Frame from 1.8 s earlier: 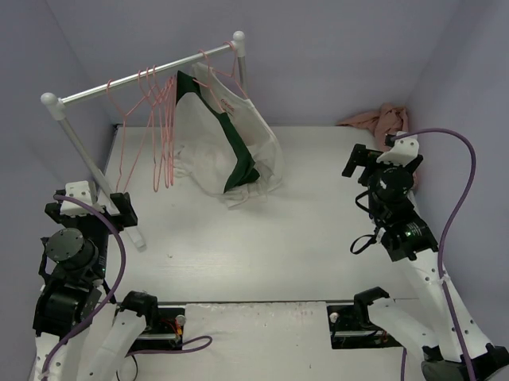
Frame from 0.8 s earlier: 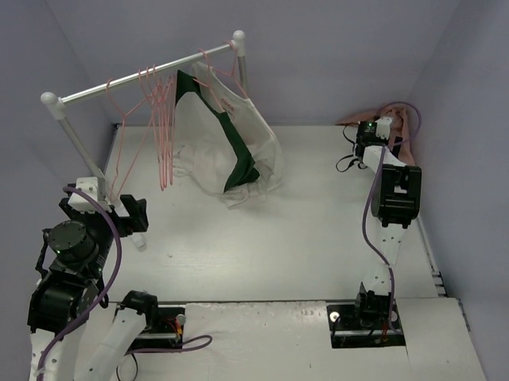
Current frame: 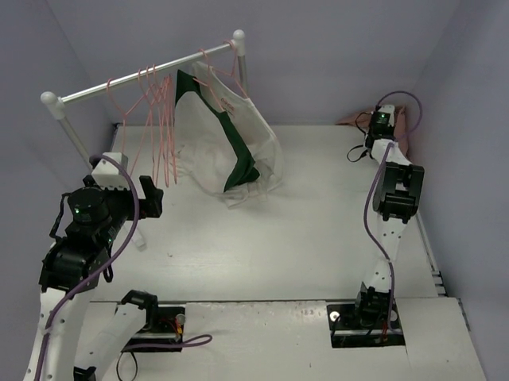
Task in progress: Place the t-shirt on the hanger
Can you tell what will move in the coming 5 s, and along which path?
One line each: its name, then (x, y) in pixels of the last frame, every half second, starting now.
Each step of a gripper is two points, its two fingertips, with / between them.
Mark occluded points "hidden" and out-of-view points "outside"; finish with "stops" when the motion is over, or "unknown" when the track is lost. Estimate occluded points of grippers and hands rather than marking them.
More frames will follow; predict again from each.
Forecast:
pink t-shirt: (387, 135) (297, 181) (292, 202) (286, 222) (292, 225) (297, 224) stops
robot's left gripper: (130, 189)/(161, 190) (137, 178)/(168, 184) (169, 182)/(195, 191) (201, 188)/(224, 196) (204, 194)/(228, 202) (232, 206)/(253, 217) (237, 211)/(258, 222) (237, 216)/(258, 227) (246, 223)/(265, 236) (263, 240)/(277, 249) (280, 250)/(290, 257)
robot's right gripper: (386, 146)/(386, 146) (313, 162)/(314, 162) (285, 217)/(308, 213) (273, 222)/(292, 215) (326, 209)/(346, 212) (315, 212)/(331, 214) (309, 217)/(326, 218) (309, 214)/(323, 215) (317, 226)/(322, 227) (329, 224)/(330, 224) (330, 225)/(331, 226)

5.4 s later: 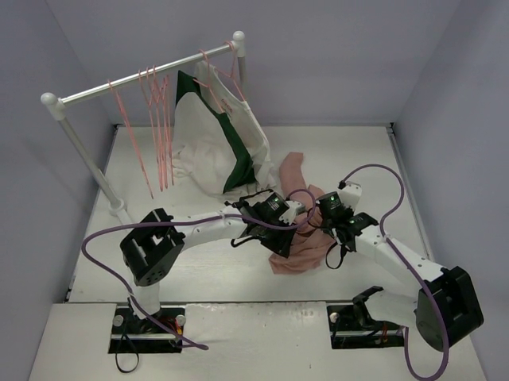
pink t-shirt: (300, 225) (296, 213) (291, 198) (285, 209) (278, 220) (278, 220) (274, 185) (270, 145) (261, 182) (252, 218) (247, 231)
robot's left gripper: (283, 253)/(287, 256) (278, 219)/(278, 219) (244, 180)/(244, 180) (232, 247)/(232, 247) (235, 242)/(235, 242) (235, 241)/(235, 241) (229, 239)/(229, 239) (211, 85)/(211, 85) (206, 142)/(206, 142) (218, 246)/(218, 246) (184, 172)/(207, 174)
robot's right gripper: (331, 225)/(331, 225) (328, 201)/(328, 201) (312, 174)/(323, 176) (301, 225)/(314, 225) (275, 235)/(289, 230) (275, 252)/(290, 248) (290, 244)/(290, 244) (312, 87)/(312, 87) (286, 131)/(286, 131) (284, 241)/(285, 240) (281, 233)/(281, 233)

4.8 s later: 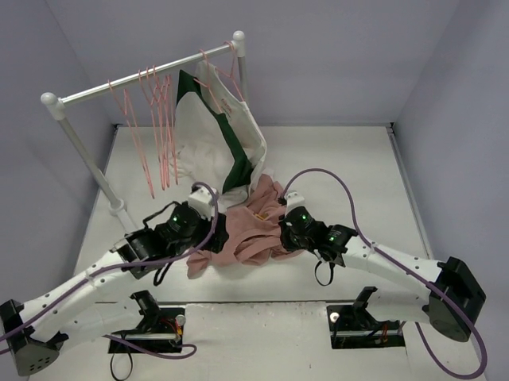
pink hanger: (134, 139) (133, 139) (133, 138) (130, 137) (121, 150) (122, 198) (146, 238) (179, 233) (204, 224) (212, 223) (219, 224)
robot's left gripper: (209, 227)/(225, 233) (117, 138)/(143, 130) (123, 137)/(142, 133) (133, 132)/(133, 132) (118, 121)/(118, 121) (123, 196)/(123, 196) (151, 234)/(151, 234) (182, 222)/(182, 222) (220, 226)/(220, 226) (217, 218)/(217, 218) (220, 222)/(220, 222)
robot's right gripper: (284, 238)/(284, 238) (279, 229)/(279, 229) (278, 228)/(278, 228) (278, 226)/(278, 226) (278, 227)/(279, 227) (277, 223)/(277, 223) (284, 216)/(284, 216) (284, 216)/(284, 216) (285, 218)/(285, 218) (288, 221)/(288, 221) (288, 223)/(288, 223)

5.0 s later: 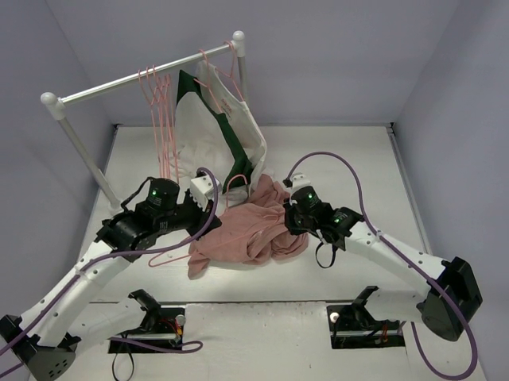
pink t-shirt: (250, 229) (250, 229) (250, 229) (251, 228) (251, 227) (254, 222) (278, 188) (285, 198) (283, 202) stops
pink hanger: (220, 225) (217, 225) (220, 224) (225, 221) (231, 217) (241, 196) (258, 160) (264, 169) (269, 174) stops
robot's left gripper: (220, 221)/(220, 221) (218, 223)/(218, 223) (218, 222)/(218, 222) (216, 214)/(216, 214) (231, 217)/(231, 217) (248, 197)/(248, 197) (260, 158)/(260, 158) (264, 169)/(264, 169) (275, 170)/(275, 170) stops
robot's right gripper: (288, 223)/(288, 223) (287, 222)/(287, 222) (286, 220)/(286, 220) (286, 221)/(286, 221) (284, 214)/(284, 214) (285, 176)/(285, 176) (300, 131)/(300, 131) (296, 152)/(296, 152) (274, 162)/(274, 162) (275, 161)/(276, 160) (277, 160)/(293, 150)

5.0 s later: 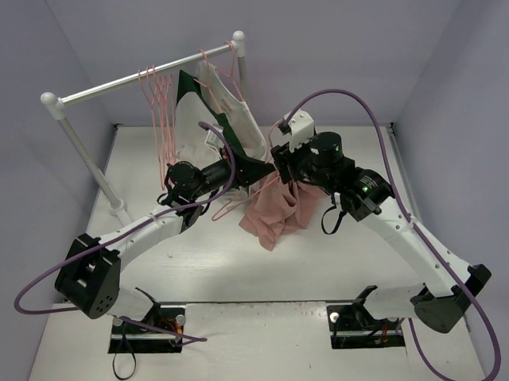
pink t-shirt: (284, 202) (286, 200) (288, 197) (289, 194) (291, 185) (292, 184) (293, 183) (296, 184) (295, 192) stops
pink hanger: (268, 171) (269, 171) (270, 171) (271, 167) (275, 163) (275, 161) (276, 160) (278, 158) (275, 161) (267, 164) (269, 163)
robot's left gripper: (273, 168)/(273, 168) (272, 167)/(272, 167) (273, 169)/(273, 169) (273, 169)/(273, 169) (277, 163)/(277, 163) (278, 162)/(278, 162) (278, 159)/(278, 159) (280, 158)/(280, 158) (276, 156)/(276, 156) (266, 160)/(266, 160) (269, 161)/(269, 161)
robot's right gripper: (277, 160)/(293, 150) (309, 160)/(326, 153) (299, 174)/(313, 165) (299, 151)/(299, 151) (284, 149)/(284, 149) (289, 148)/(293, 145) (290, 147)/(299, 140) (293, 142)/(305, 132) (291, 143)/(293, 140) (281, 151)/(282, 150) (281, 152)/(282, 150)

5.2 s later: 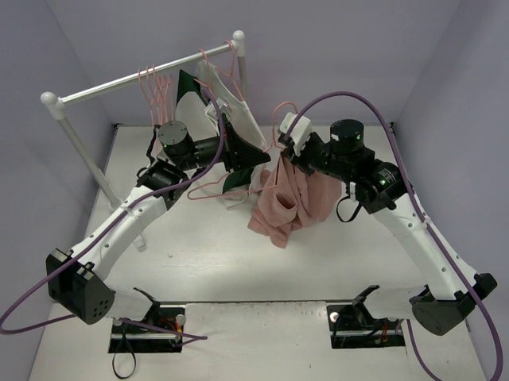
pink t-shirt: (293, 194) (293, 195) (292, 196) (292, 197) (291, 198) (291, 199) (291, 199) (292, 201) (288, 200) (276, 195) (270, 195)
pink hanger: (270, 162) (270, 162) (269, 159) (276, 150) (278, 142) (280, 142) (283, 143) (285, 147) (286, 156) (281, 166) (278, 176)
robot's left gripper: (271, 160)/(271, 160) (274, 158)/(274, 158) (239, 139)/(253, 150) (207, 157)/(226, 159) (258, 198)/(275, 193) (271, 202)/(287, 196) (273, 198)/(285, 193) (283, 205)/(285, 204) (249, 183)/(249, 183) (224, 155)/(224, 155) (209, 147)/(209, 147)
robot's right gripper: (282, 151)/(283, 149) (285, 149)/(286, 147) (284, 154)/(285, 153) (297, 143)/(297, 143) (297, 142)/(298, 142) (297, 144)/(298, 143) (300, 145)/(300, 144) (301, 145)/(301, 145) (308, 154)/(309, 153) (305, 168)/(305, 168) (305, 176)/(305, 175)

